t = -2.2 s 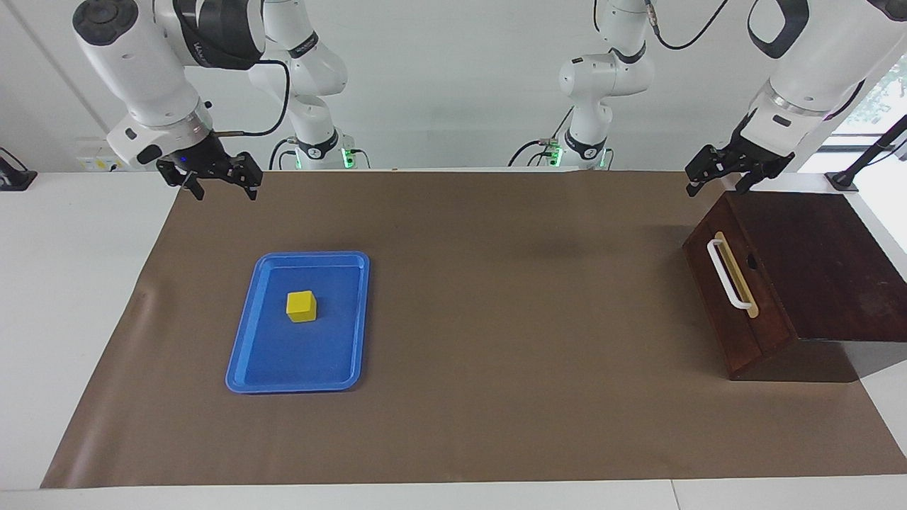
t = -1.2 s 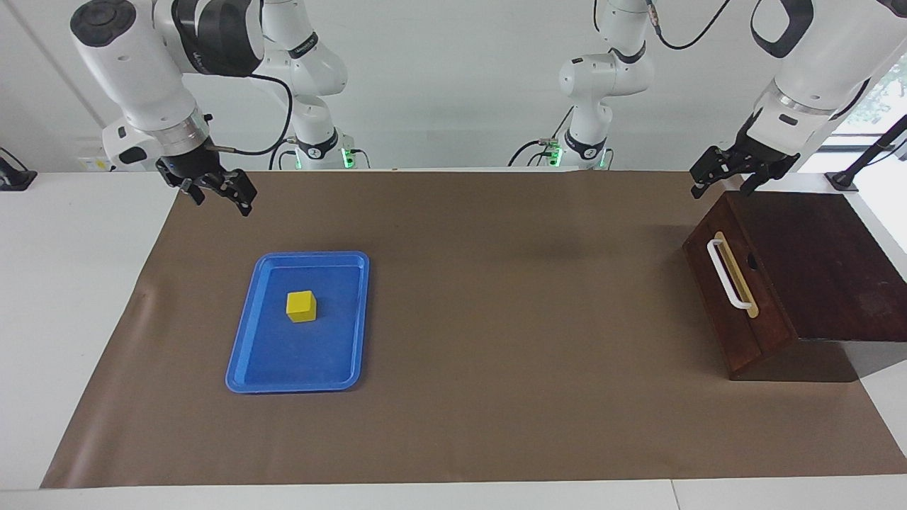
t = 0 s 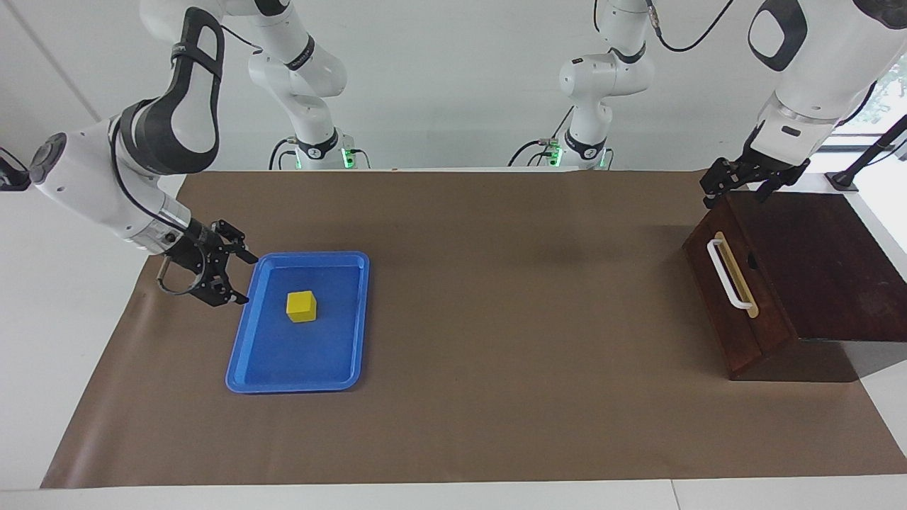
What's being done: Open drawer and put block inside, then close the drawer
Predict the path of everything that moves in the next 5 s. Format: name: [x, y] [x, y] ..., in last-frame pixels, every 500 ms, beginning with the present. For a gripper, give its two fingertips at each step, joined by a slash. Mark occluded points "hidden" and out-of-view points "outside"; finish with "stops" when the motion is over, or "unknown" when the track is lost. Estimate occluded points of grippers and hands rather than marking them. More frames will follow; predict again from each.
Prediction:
yellow block: [300, 306] [300, 306] [300, 306] [300, 306] [300, 306] [300, 306] [300, 306] [300, 307] [300, 306] [298, 303] [370, 289]
wooden drawer with white handle: [784, 279] [784, 279] [784, 279] [784, 279] [784, 279] [783, 279] [771, 279] [744, 280] [721, 281] [707, 281] [706, 281]
robot's left gripper: [711, 205]/[758, 200] [679, 233]/[729, 229] [671, 271]/[718, 263] [689, 283]/[735, 273] [691, 287]/[735, 276] [685, 291]/[729, 281] [672, 297]/[716, 288] [643, 299]/[687, 291] [609, 297]/[651, 289] [589, 296]/[630, 287] [595, 283]/[636, 270]
robot's right gripper: [254, 264]/[246, 300] [274, 276]/[265, 312] [281, 284]/[274, 320] [288, 287]/[282, 321] [294, 292]/[288, 325] [297, 295]/[291, 327] [300, 297]/[293, 328] [302, 302]/[298, 323] [300, 303]/[297, 323] [294, 299]/[293, 320] [367, 285]/[370, 307]

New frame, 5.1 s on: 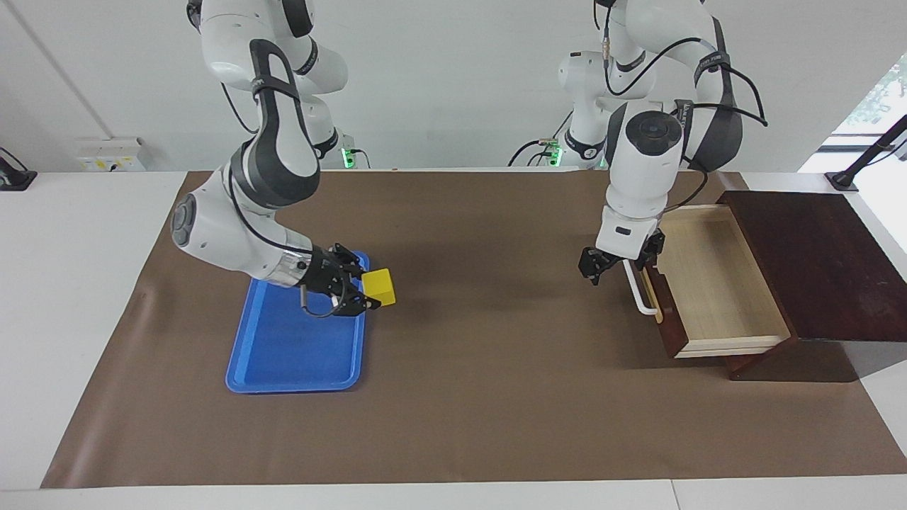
yellow block: [378, 288] [444, 272] [480, 267] [490, 269] [495, 269] [495, 268] [494, 268] [493, 268] [492, 272] [491, 275] [521, 271]
robot's left gripper: [596, 282]/[637, 268] [597, 289]/[615, 257] [585, 287]/[573, 248] [536, 276]/[522, 240] [515, 275]/[501, 240] [516, 283]/[498, 249] [506, 282]/[493, 248] [505, 283]/[495, 258] [503, 282]/[495, 258] [502, 281]/[495, 260] [522, 277]/[515, 256]
robot's right gripper: [375, 282]/[379, 305] [442, 266]/[446, 288] [474, 263]/[476, 286] [487, 262]/[489, 285] [489, 263]/[490, 286] [490, 262]/[492, 285] [490, 263]/[491, 286] [490, 262]/[492, 285] [488, 261]/[488, 291] [472, 265]/[469, 304] [467, 266]/[464, 305]

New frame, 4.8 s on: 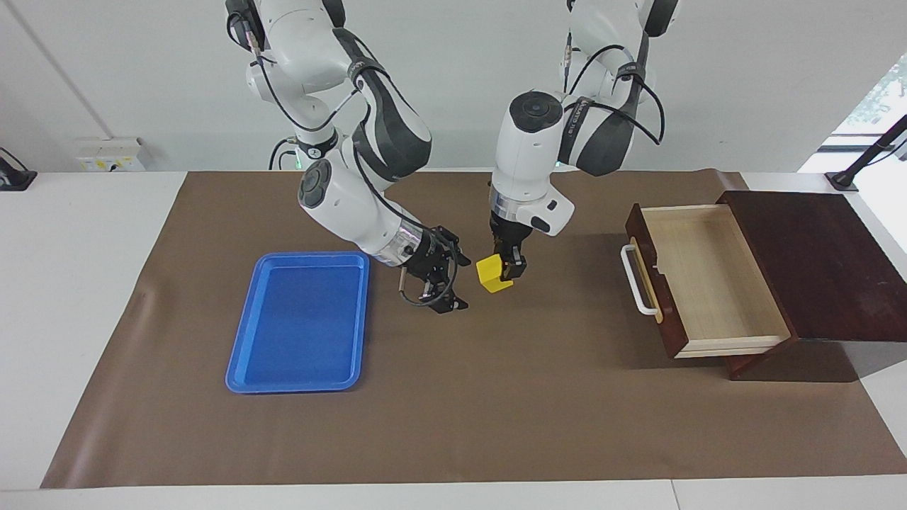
yellow block: [493, 273] [580, 266] [675, 252] [703, 261] [693, 270] [691, 271] [692, 272] [692, 272] [693, 272] [712, 272] hidden
wooden drawer with white handle: [706, 281] [706, 281] [706, 281] [706, 281] [706, 281] [706, 281] [706, 281] [706, 281] [706, 281] [722, 281] [751, 279]
robot's left gripper: [507, 279]/[500, 258] [597, 271]/[587, 249] [702, 257]/[691, 234] [723, 268]/[713, 246] [707, 281]/[698, 260] [714, 281]/[703, 249] [663, 273]/[650, 235] [640, 282]/[628, 245] [650, 292]/[637, 257] [677, 292]/[663, 256] [719, 287]/[701, 251]
robot's right gripper: [467, 266]/[464, 306] [466, 267]/[463, 306] [423, 272]/[422, 311] [332, 252]/[346, 285] [265, 235]/[295, 259] [222, 211]/[269, 218] [223, 210]/[273, 210] [215, 212]/[266, 209] stops

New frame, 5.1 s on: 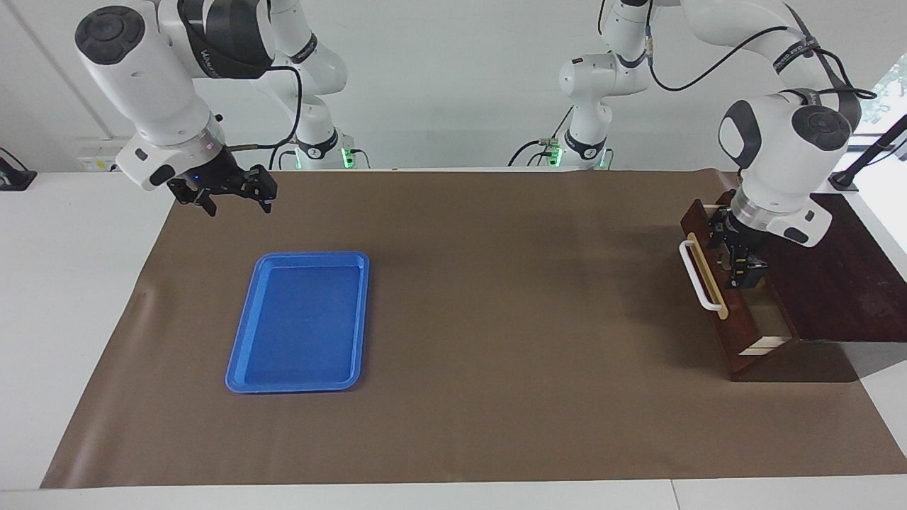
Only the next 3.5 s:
wooden drawer with white handle: [760, 279] [784, 279] stops
robot's left gripper: [732, 286]/[715, 249] [757, 280]/[742, 244] [750, 278]/[741, 241] [736, 240]/[752, 211] [677, 215]/[712, 199] [679, 213]/[720, 205] [677, 204]/[721, 200] [678, 200]/[722, 197]

